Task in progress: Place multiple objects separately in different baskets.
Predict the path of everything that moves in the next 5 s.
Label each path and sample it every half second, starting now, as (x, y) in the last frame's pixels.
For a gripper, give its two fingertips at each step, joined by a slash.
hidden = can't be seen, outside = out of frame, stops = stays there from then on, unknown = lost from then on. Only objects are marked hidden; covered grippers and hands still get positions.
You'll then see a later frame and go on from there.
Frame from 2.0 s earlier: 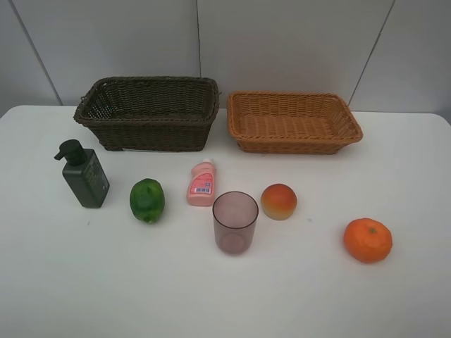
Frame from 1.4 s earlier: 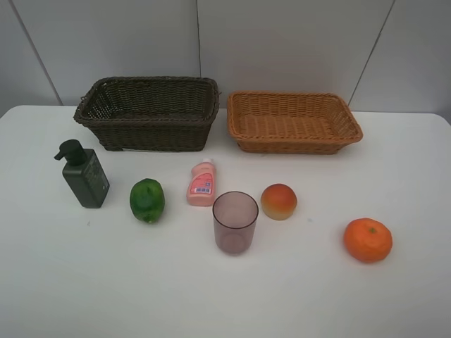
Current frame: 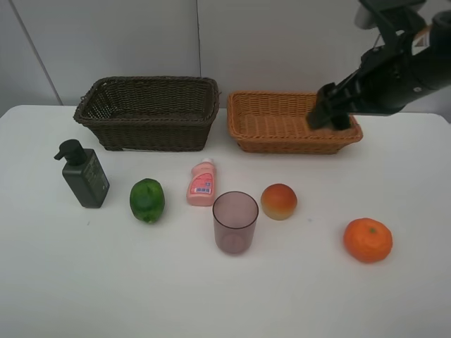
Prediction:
right gripper: (310, 127)/(340, 130) (264, 143)/(292, 142) (268, 160)/(315, 155) (275, 172)/(321, 167) (266, 177)/(313, 173) (262, 177)/(311, 174) (261, 183)/(310, 181) (259, 190)/(308, 189) (256, 198)/(304, 200) (259, 206)/(301, 207) (263, 208)/(298, 206)

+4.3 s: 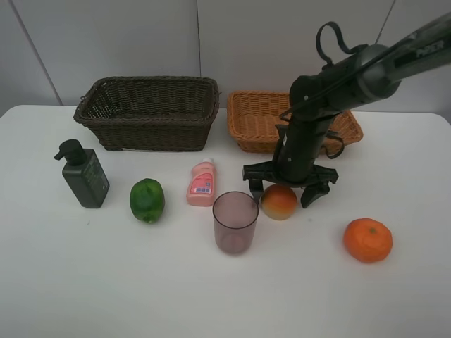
red-yellow peach: (279, 201) (281, 202) (281, 203) (289, 175) (294, 121) (301, 96) (298, 107) (295, 117) stops
right gripper: (256, 205)/(304, 207) (263, 208)/(298, 206) (263, 208)/(298, 206) (270, 185)/(306, 177) (274, 131)/(312, 117) (284, 102)/(317, 95) (283, 113)/(314, 108) (278, 120)/(315, 116) (294, 135)/(339, 131) (319, 154)/(371, 148) (344, 193)/(404, 194)

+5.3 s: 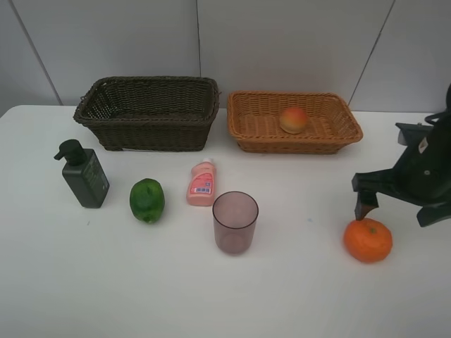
orange tangerine: (368, 240) (368, 240) (368, 240) (368, 240) (368, 240) (368, 240) (365, 231) (351, 191) (338, 152) (324, 115) (303, 95)
right gripper: (359, 219)/(421, 225) (350, 217)/(411, 228) (339, 225)/(397, 236) (336, 228)/(392, 238) (339, 239)/(392, 244) (339, 239)/(392, 244) (336, 231)/(388, 233) (323, 195)/(375, 190) (310, 159)/(361, 147) (296, 123)/(345, 108) (281, 96)/(323, 91)

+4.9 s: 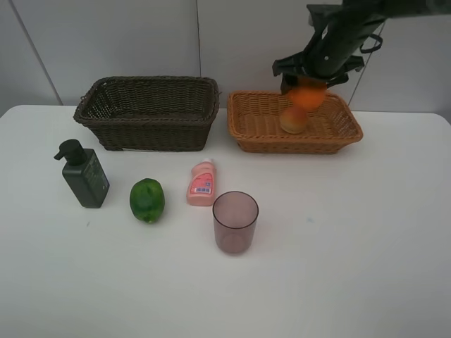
orange tangerine: (307, 92) (288, 107) (272, 123) (259, 127) stops
right gripper: (283, 94)/(326, 88) (268, 108)/(305, 104) (263, 108)/(300, 106) (262, 109)/(303, 106) (264, 121)/(310, 117) (337, 136)/(394, 139) outside outside outside outside outside

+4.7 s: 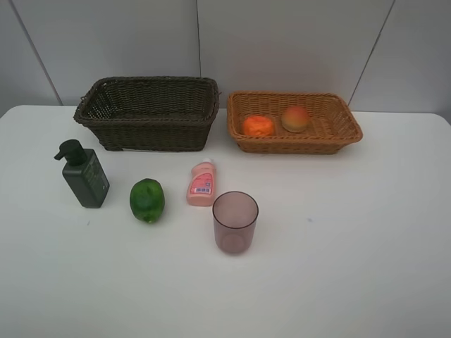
left gripper: outside outside outside outside outside outside outside outside (40, 132)/(74, 137) (28, 129)/(82, 138) (45, 142)/(95, 149)

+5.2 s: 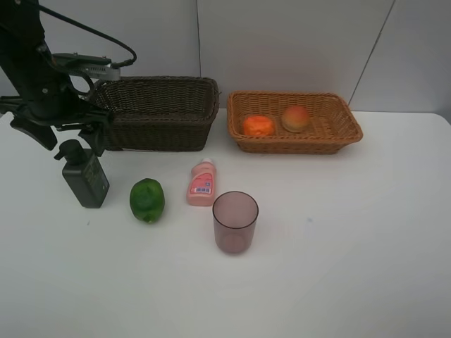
dark green pump bottle: (84, 175) (84, 175) (84, 175) (85, 175) (84, 165) (81, 127) (98, 61) (123, 70) (131, 83) (140, 95) (144, 101)
left gripper: (51, 149)/(99, 156) (59, 160)/(104, 167) (62, 168)/(105, 175) (70, 167)/(97, 174) (68, 156)/(96, 163) (64, 117)/(95, 124) (80, 51)/(112, 57) (108, 66)/(132, 69) (111, 78)/(141, 81) (115, 90)/(150, 93) (111, 80)/(150, 82)

